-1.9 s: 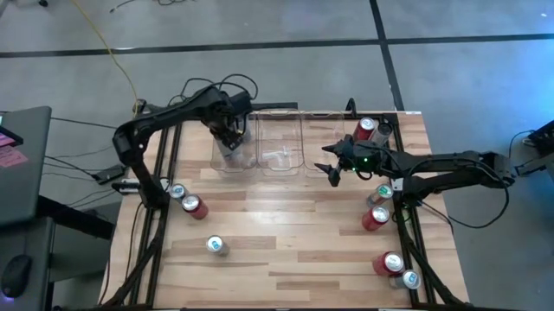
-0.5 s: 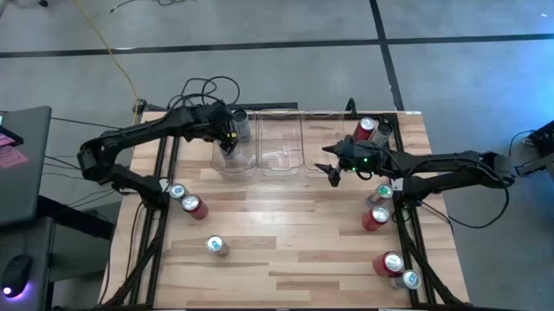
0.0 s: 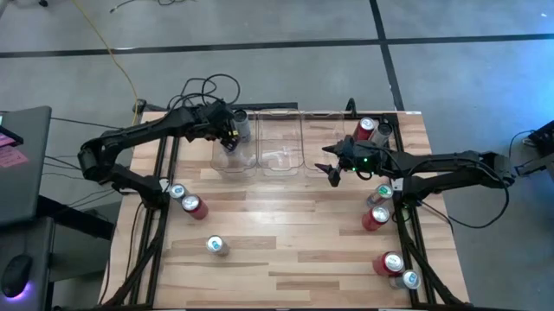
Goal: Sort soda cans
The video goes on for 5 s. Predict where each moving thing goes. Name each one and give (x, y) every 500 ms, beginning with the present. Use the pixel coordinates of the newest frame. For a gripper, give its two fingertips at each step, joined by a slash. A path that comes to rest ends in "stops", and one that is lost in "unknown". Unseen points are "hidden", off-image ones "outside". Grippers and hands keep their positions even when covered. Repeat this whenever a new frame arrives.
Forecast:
robot's left gripper: (219, 126)/(229, 134) (215, 122)/(226, 129) (214, 121)/(228, 130) (212, 110)/(226, 120) (223, 119)/(235, 133) (233, 138)/(242, 155) (229, 135)/(238, 154) (220, 130)/(230, 149) (219, 132)/(227, 151) stops
robot's right gripper: (314, 164)/(322, 149) (314, 164)/(322, 149) (314, 164)/(322, 148) (312, 157)/(320, 141) (323, 146)/(334, 133) (338, 134)/(351, 122) (364, 125)/(380, 116) (364, 124)/(382, 118) (370, 129)/(388, 123) (376, 130)/(392, 124) (368, 119)/(384, 114)

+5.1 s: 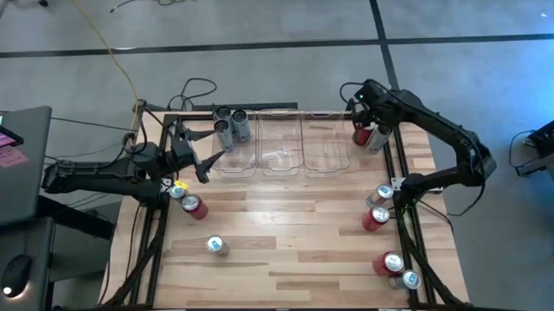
slim silver can: (379, 138) (379, 138) (396, 149) (393, 158) (370, 185) (352, 189) (346, 187) (347, 182) (347, 182) (344, 183) (331, 194)
robot's right gripper: (366, 117)/(383, 113) (372, 122)/(389, 124) (378, 132)/(395, 134) (382, 154)/(399, 153) (358, 169)/(375, 166) (338, 178)/(350, 171) (334, 206)/(336, 189) (341, 209)/(335, 192) (345, 202)/(336, 188) (344, 200)/(333, 188) (325, 214)/(318, 204)

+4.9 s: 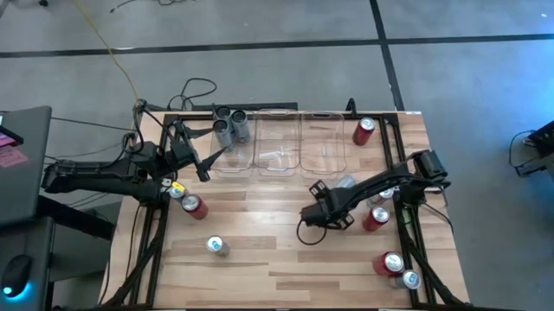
slim silver can: (339, 190) (297, 208) (284, 188) (274, 173) (274, 173) (267, 170) (271, 166) (284, 183) (296, 200) (309, 218) (314, 222)
robot's left gripper: (216, 129)/(225, 148) (218, 131)/(227, 151) (245, 158)/(245, 180) (268, 157)/(268, 180) (268, 158)/(269, 177) (262, 159)/(262, 177) (261, 158)/(261, 175) (261, 157)/(262, 173) (270, 169)/(269, 185) (293, 190)/(286, 207) (301, 202)/(294, 218)
robot's right gripper: (330, 210)/(322, 199) (294, 215)/(290, 202) (282, 196)/(279, 179) (273, 183)/(271, 166) (273, 184)/(270, 168) (272, 182)/(269, 165) (278, 177)/(279, 157) (290, 192)/(291, 175) (328, 210)/(331, 194) (346, 219)/(349, 203) (349, 224)/(352, 207)

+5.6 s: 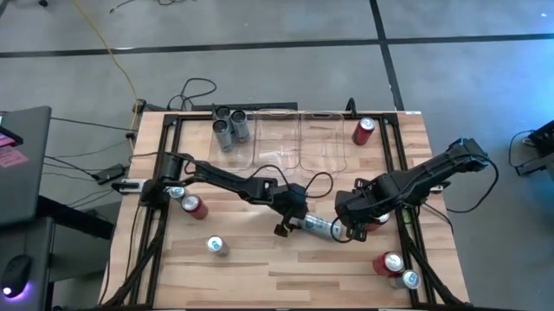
slim silver can: (320, 226) (321, 226) (323, 226) (322, 220) (317, 205) (302, 186) (290, 170) (282, 160) stops
robot's left gripper: (308, 212)/(302, 229) (313, 212)/(306, 229) (312, 215)/(307, 227) (315, 208)/(311, 222) (307, 198)/(303, 213) (289, 171)/(288, 186) (274, 158)/(274, 173) stops
robot's right gripper: (348, 223)/(352, 207) (348, 223)/(351, 207) (346, 220)/(349, 203) (340, 204)/(347, 187) (348, 190)/(356, 174) (337, 159)/(351, 147) (304, 139)/(313, 123) (293, 149)/(301, 133) (317, 154)/(322, 135) (308, 165)/(313, 142) (301, 170)/(305, 148)

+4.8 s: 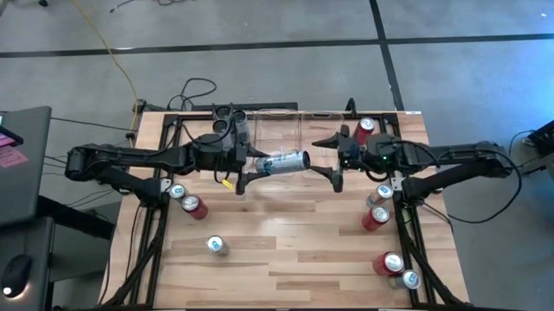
slim silver can: (283, 162) (283, 162) (284, 162) (284, 162) (280, 147) (277, 132) (258, 126) (246, 131) (245, 136) (245, 139) (246, 141)
robot's left gripper: (270, 157)/(270, 172) (271, 157)/(270, 172) (271, 158)/(270, 174) (271, 157)/(271, 173) (270, 158)/(269, 178) (240, 146)/(243, 164) (215, 134)/(222, 152) stops
robot's right gripper: (307, 167)/(312, 145) (299, 167)/(303, 143) (293, 173)/(295, 154) (294, 171)/(294, 154) (295, 170)/(294, 156) (295, 142)/(297, 127) (263, 129)/(266, 117) (251, 134)/(254, 123) (251, 141)/(253, 131) stops

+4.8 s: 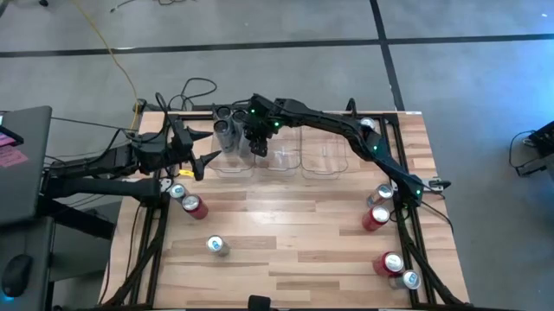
robot's left gripper: (213, 133)/(221, 150) (213, 133)/(221, 150) (213, 133)/(221, 151) (213, 133)/(221, 150) (213, 133)/(221, 150) (213, 134)/(221, 150) (209, 130)/(219, 146) (202, 137)/(212, 152) (195, 162)/(202, 176) (178, 166)/(185, 180) (168, 180)/(173, 195)
robot's right gripper: (251, 145)/(253, 134) (248, 145)/(252, 131) (252, 147)/(256, 133) (248, 156)/(250, 146) (248, 148)/(249, 142) (253, 149)/(254, 143) (254, 153)/(255, 146) (261, 151)/(261, 144) (282, 154)/(281, 144) (299, 144)/(299, 135) (298, 150)/(299, 142)

